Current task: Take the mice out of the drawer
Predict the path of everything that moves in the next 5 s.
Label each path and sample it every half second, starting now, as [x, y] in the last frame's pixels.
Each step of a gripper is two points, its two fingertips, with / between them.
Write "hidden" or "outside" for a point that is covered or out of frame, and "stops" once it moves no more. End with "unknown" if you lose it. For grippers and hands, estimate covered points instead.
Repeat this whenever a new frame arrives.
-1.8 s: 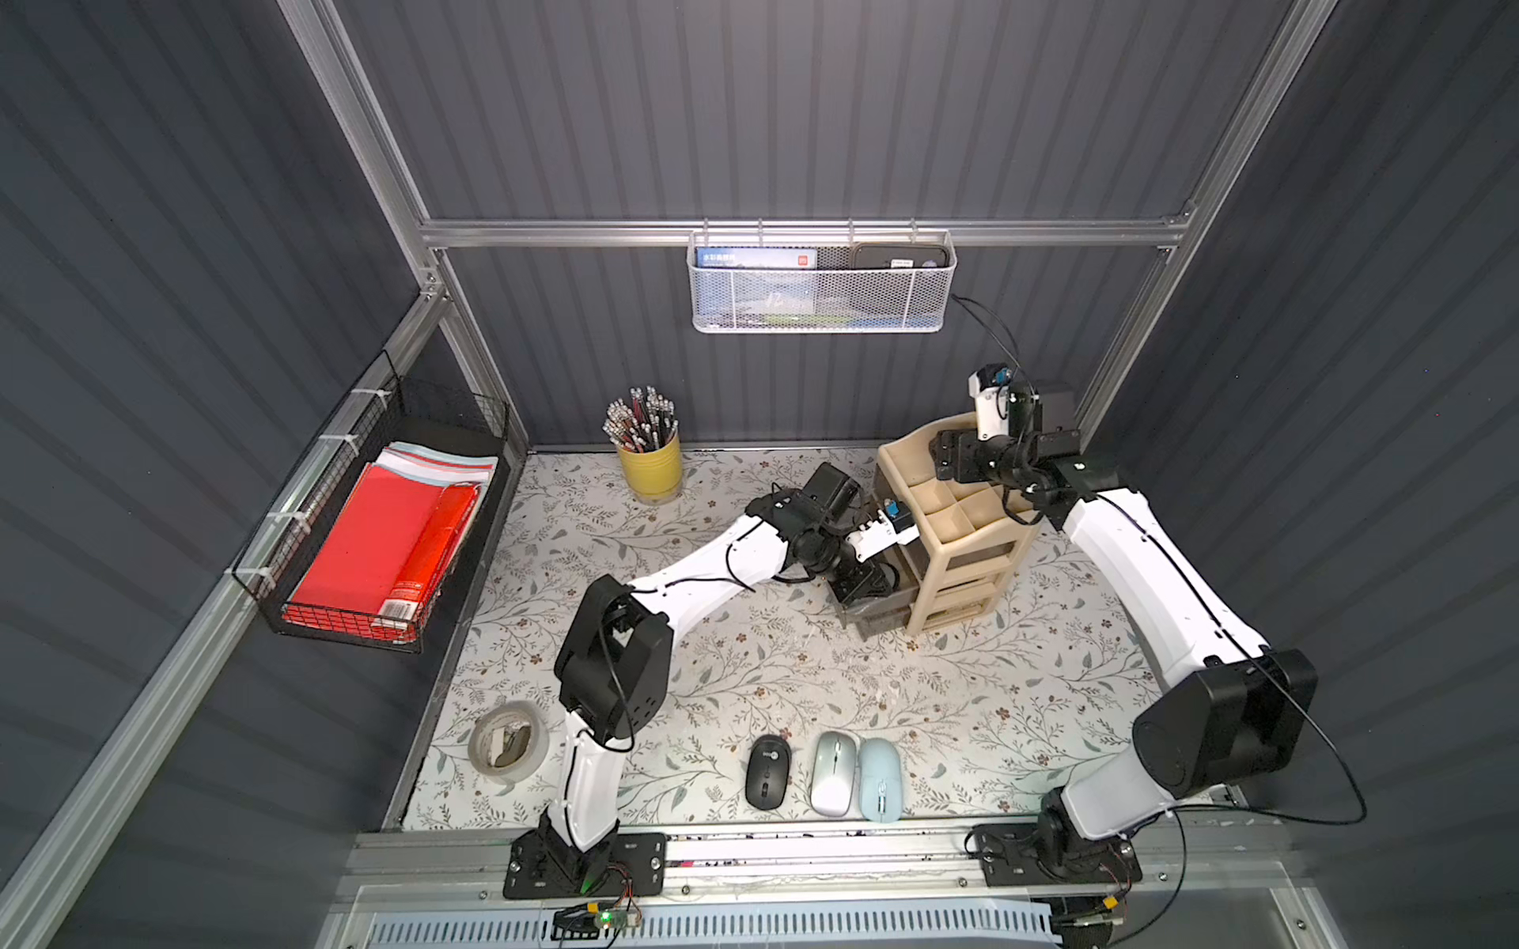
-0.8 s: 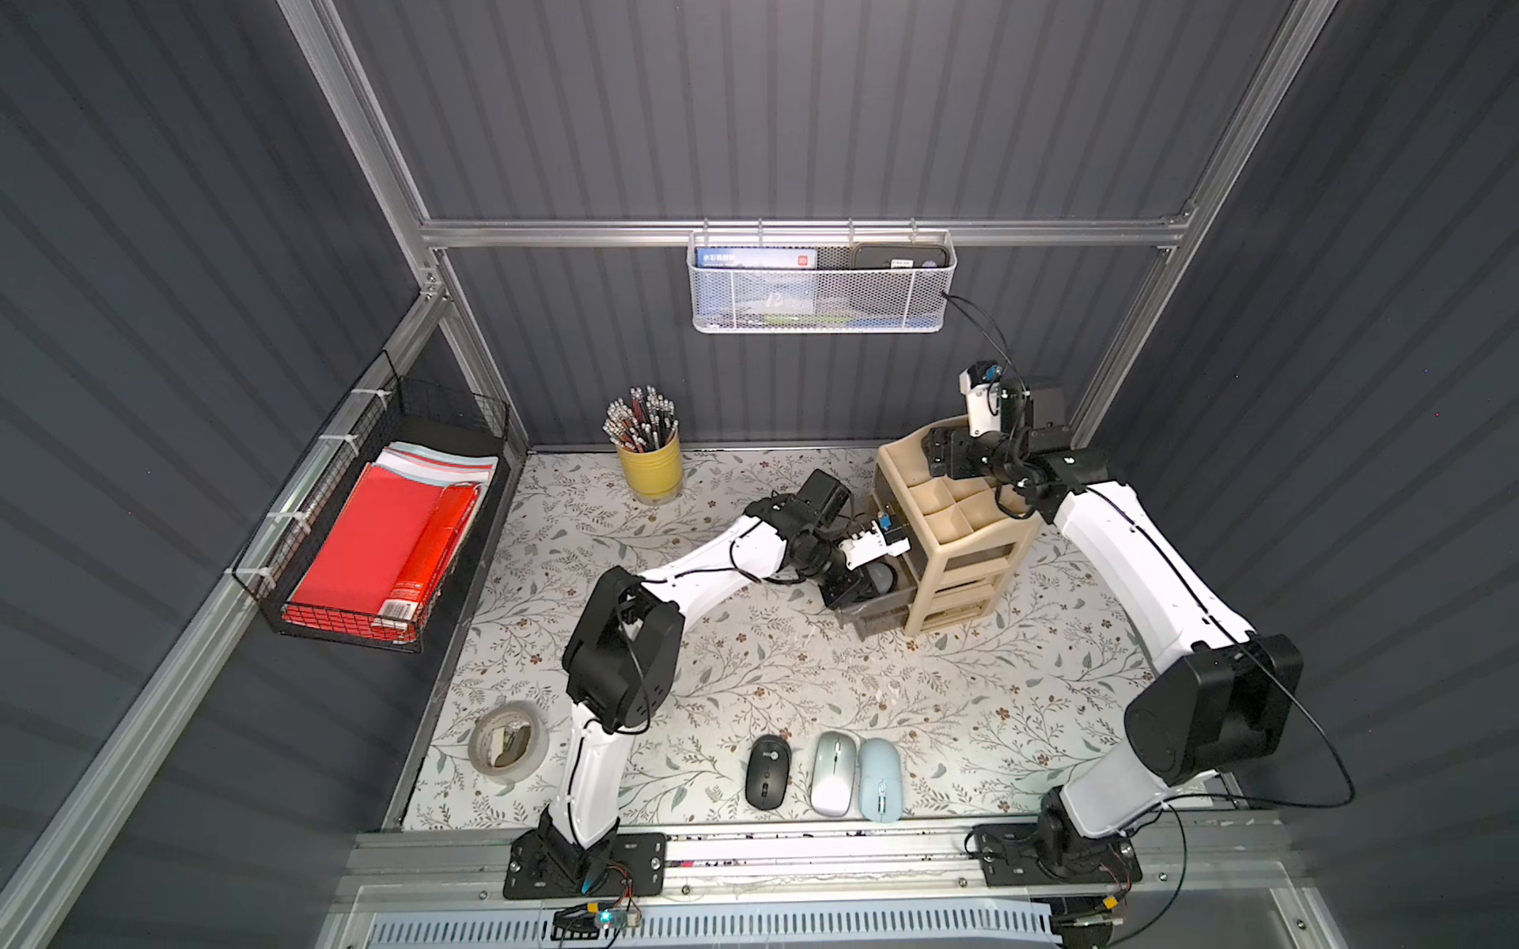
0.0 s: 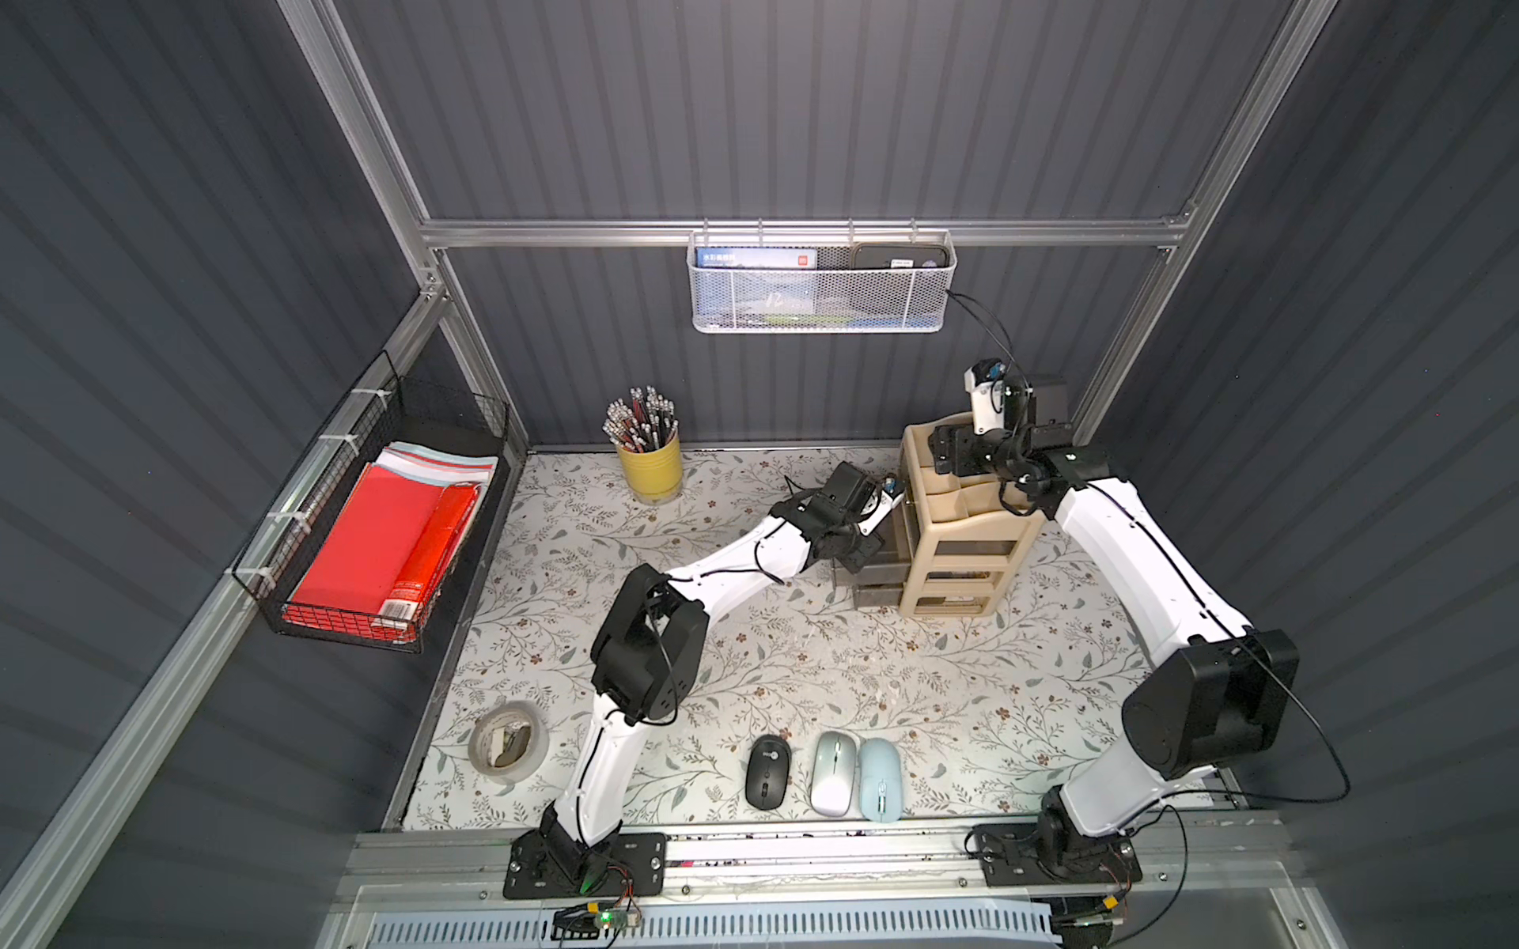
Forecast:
translucent gray drawer: [871, 531] [866, 529] [858, 533] [856, 539] [874, 554] [886, 563] stops
dark gray mouse: hidden [857, 524] [852, 526] [850, 530] [866, 544] [877, 554] stops
left gripper: [857, 569]/[878, 548] [790, 475]/[795, 432] [788, 518]/[790, 479] [793, 563]/[794, 527] [830, 614]/[835, 576] [846, 639]/[852, 599] [832, 624]/[835, 584] [818, 609]/[819, 568] [810, 603]/[810, 562] [814, 604]/[814, 564] [827, 603]/[829, 564]
right gripper: [938, 472]/[933, 429] [938, 472]/[933, 429] [935, 489]/[925, 447] [922, 509]/[909, 466] [870, 541]/[860, 497] [843, 562]/[840, 521] [856, 568]/[864, 537] [868, 574]/[888, 553] stops

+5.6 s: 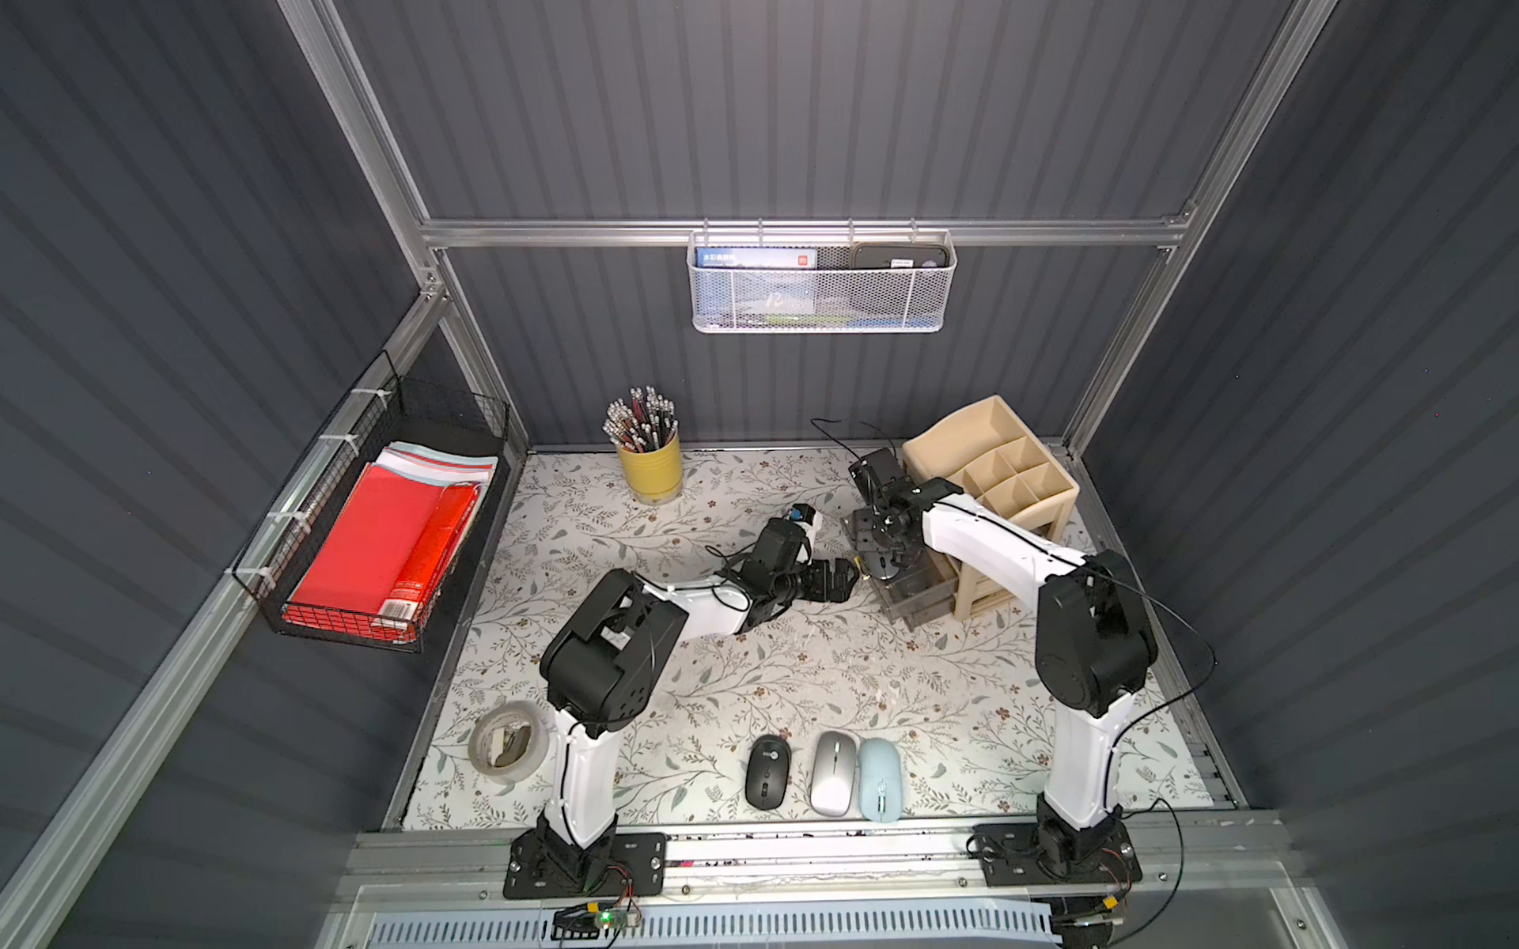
beige desk organizer: [990, 505] [992, 505] [994, 505] [1016, 511] [1051, 520] [1058, 520] [1065, 521] stops
translucent gray drawer: [900, 562] [903, 562] [906, 562] [922, 563] [947, 565] [952, 562] stops
translucent gray drawer: [921, 579] [924, 579] [927, 579] [944, 581] [971, 584] stops
dark gray mouse: [883, 560] [887, 562] [891, 564] [908, 565] [933, 565] [942, 565] [951, 566] [956, 581] [942, 649] [927, 717] [918, 770]
right gripper: [869, 569]/[900, 555] [873, 570]/[903, 556] [877, 571]/[907, 557] [893, 571]/[926, 559] [919, 569]/[954, 562] [927, 569]/[963, 562] [935, 569]/[971, 562] [939, 583]/[975, 576] [925, 654]/[960, 645] [911, 724]/[945, 714] [899, 754]/[928, 737]

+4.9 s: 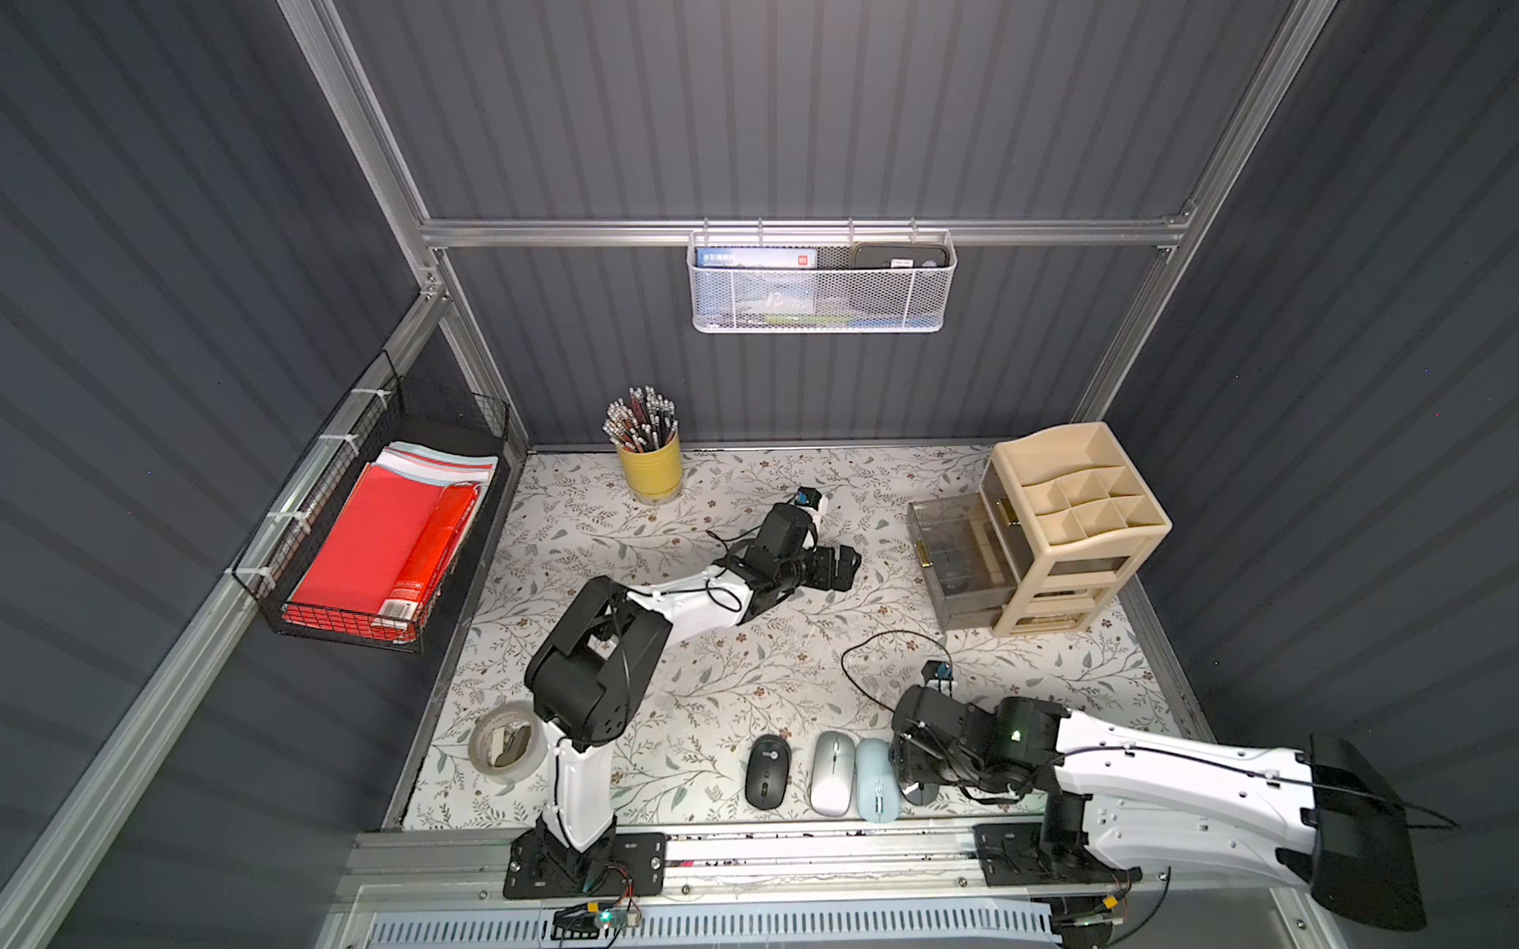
beige desk organizer: [1073, 527] [1073, 527] [1051, 522] [1016, 514] [980, 506] [971, 505] [971, 505] [971, 505] [967, 505] [939, 498] [926, 495]
translucent gray drawer: [959, 555] [959, 555] [953, 551] [942, 545] [932, 539] [935, 539] [938, 539] [938, 539] [933, 539] [909, 533] [898, 530]
translucent gray drawer: [980, 579] [980, 579] [968, 577] [947, 574] [927, 571] [918, 572] [916, 572] [915, 572] [890, 572] [859, 572] [851, 569]
dark gray mouse: hidden hidden hidden hidden hidden hidden [902, 565] [900, 565] [870, 565] [841, 568] [837, 567]
left gripper: [850, 588]/[857, 550] [851, 590]/[860, 552] [864, 591]/[874, 554] [884, 592]/[894, 557] [903, 593]/[915, 559] [895, 587]/[906, 553] [877, 575]/[886, 539] [870, 558]/[877, 522] [850, 543]/[863, 511] [820, 524]/[837, 493] [771, 510]/[775, 472]
right gripper: [900, 781]/[933, 769] [896, 647]/[907, 609] [918, 570]/[919, 525] [957, 531]/[955, 491] [996, 492]/[992, 457] [1034, 467]/[1035, 430] [1028, 459]/[1032, 417] [976, 479]/[967, 437] [975, 475]/[969, 434] [978, 465]/[981, 422] [903, 489]/[903, 444]

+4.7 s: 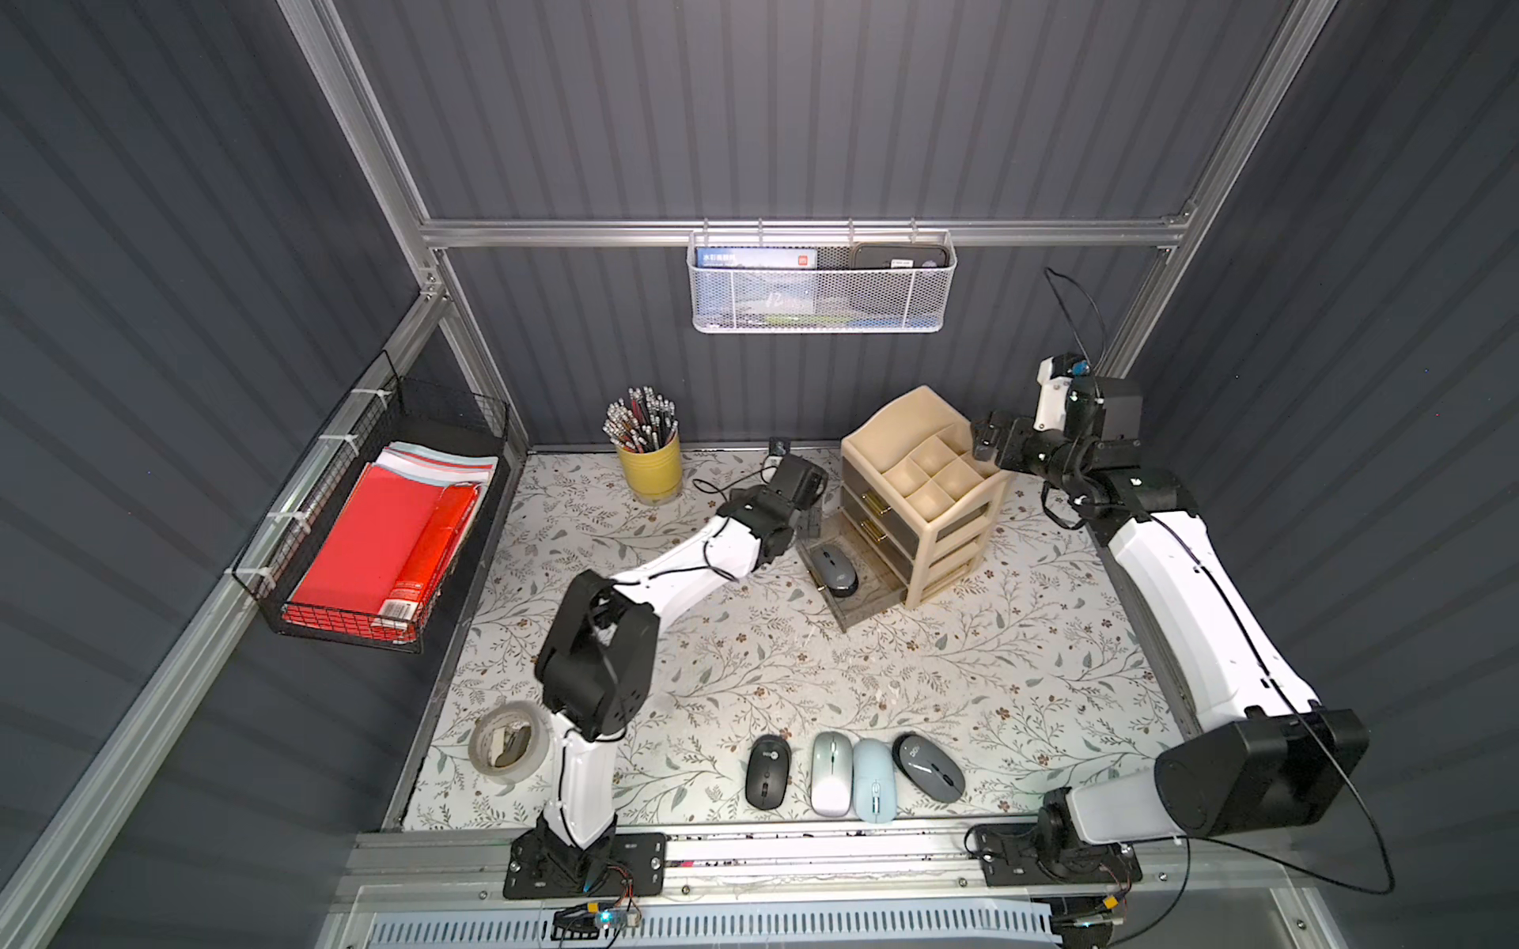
left gripper: [807, 517]/[824, 486] [748, 505]/[743, 463] [741, 501]/[733, 458] [741, 504]/[733, 463] [741, 506]/[734, 465] [742, 507]/[735, 467] [744, 512]/[737, 470] stops
right gripper: [980, 460]/[987, 415] [852, 508]/[847, 463] [831, 569]/[859, 558] [817, 574]/[847, 561] [812, 574]/[843, 560] [813, 571]/[844, 558] [828, 558]/[834, 530] [831, 558]/[842, 532] [824, 562]/[854, 550] stops

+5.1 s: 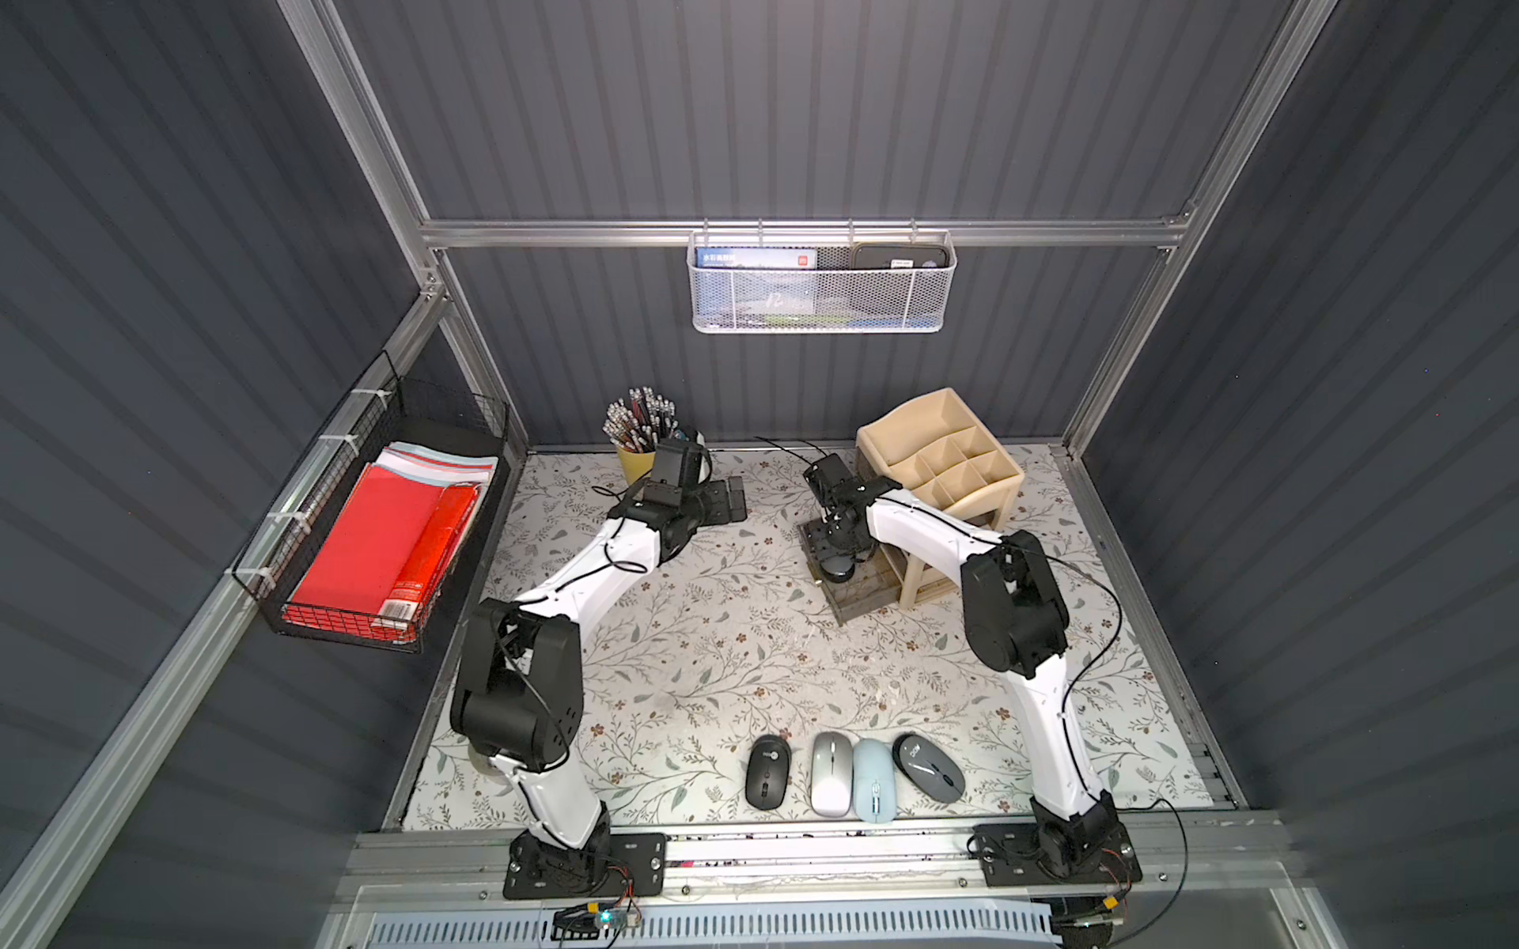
dark gray mouse: [835, 558] [840, 558] [847, 558] [863, 605] [899, 696] [892, 716] stops
left gripper: [748, 520]/[743, 477] [748, 520]/[743, 477] [748, 520]/[743, 477] [760, 533]/[755, 493] [741, 555]/[738, 517] [734, 563]/[732, 525] [727, 553]/[722, 514] [699, 517]/[686, 475] [712, 459]/[703, 416] [724, 503]/[719, 462] [724, 523]/[719, 482]
right gripper: [819, 562]/[852, 550] [824, 562]/[857, 550] [831, 562]/[864, 553] [845, 612]/[880, 600] [881, 705]/[915, 693] [874, 725]/[910, 714] [855, 714]/[882, 694] [839, 688]/[839, 644] [837, 666]/[833, 616] stops

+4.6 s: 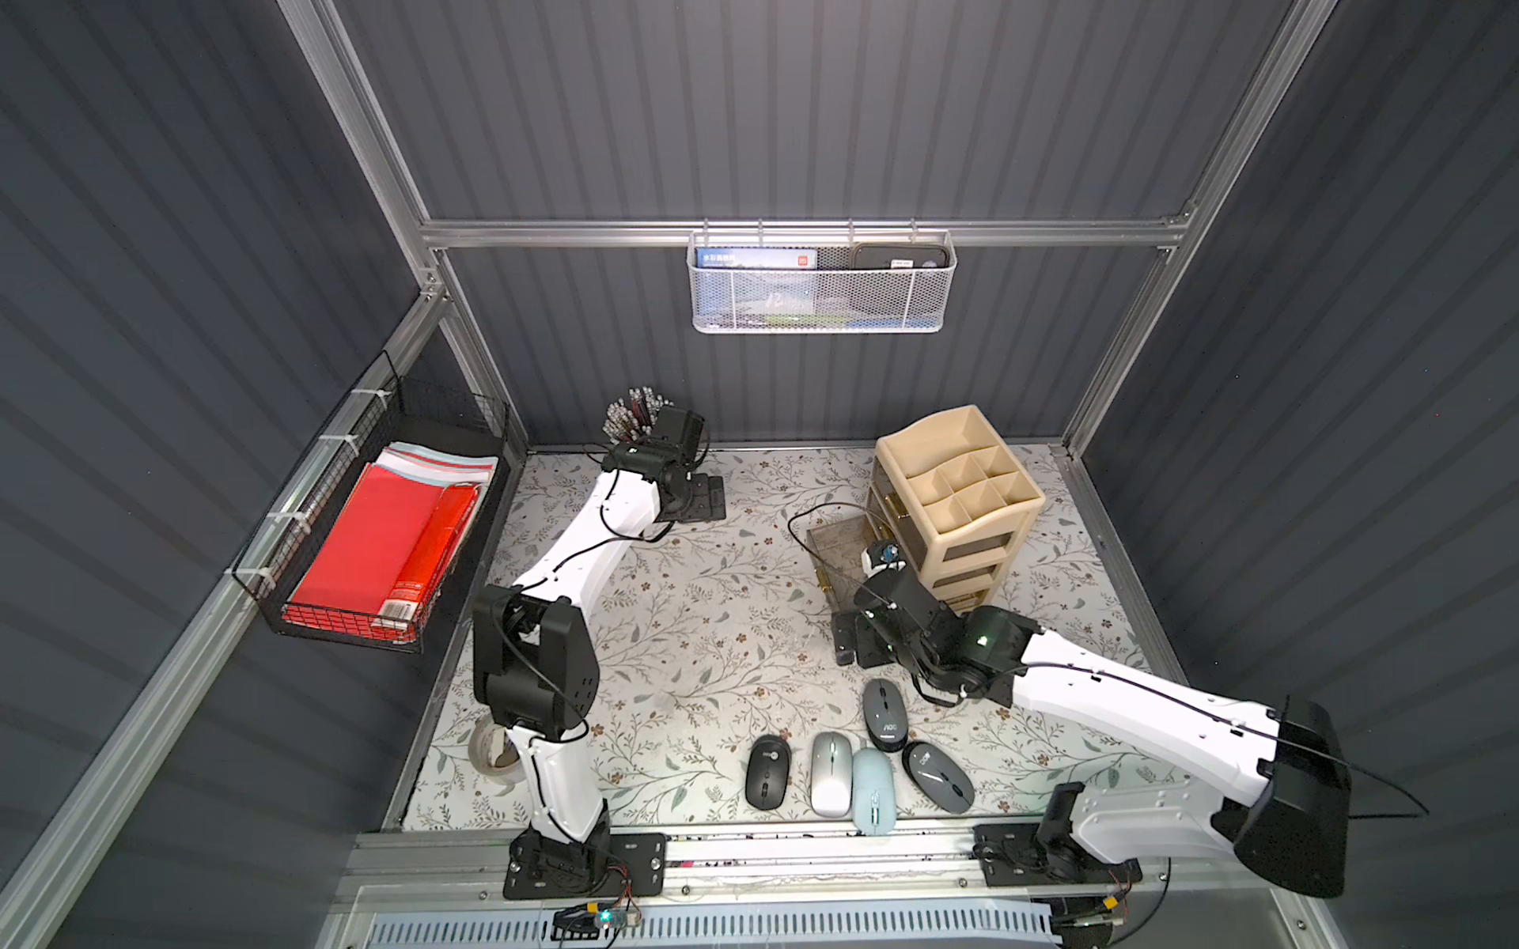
left gripper: [726, 517]/[722, 477] [723, 525]/[718, 483] [720, 532]/[715, 490] [714, 547]/[710, 502] [707, 553]/[702, 504] [695, 546]/[688, 493] [703, 493]/[691, 448] [707, 536]/[695, 493] [712, 541]/[698, 501] [700, 581]/[686, 543] [695, 569]/[684, 531]
right gripper: [840, 664]/[835, 612] [833, 666]/[826, 615] [825, 669]/[816, 619] [823, 650]/[815, 602] [821, 609]/[815, 559] [816, 565]/[812, 510] [786, 543]/[781, 493] [807, 603]/[800, 555] [814, 610]/[805, 562] [819, 619]/[809, 572] [819, 622]/[809, 574]

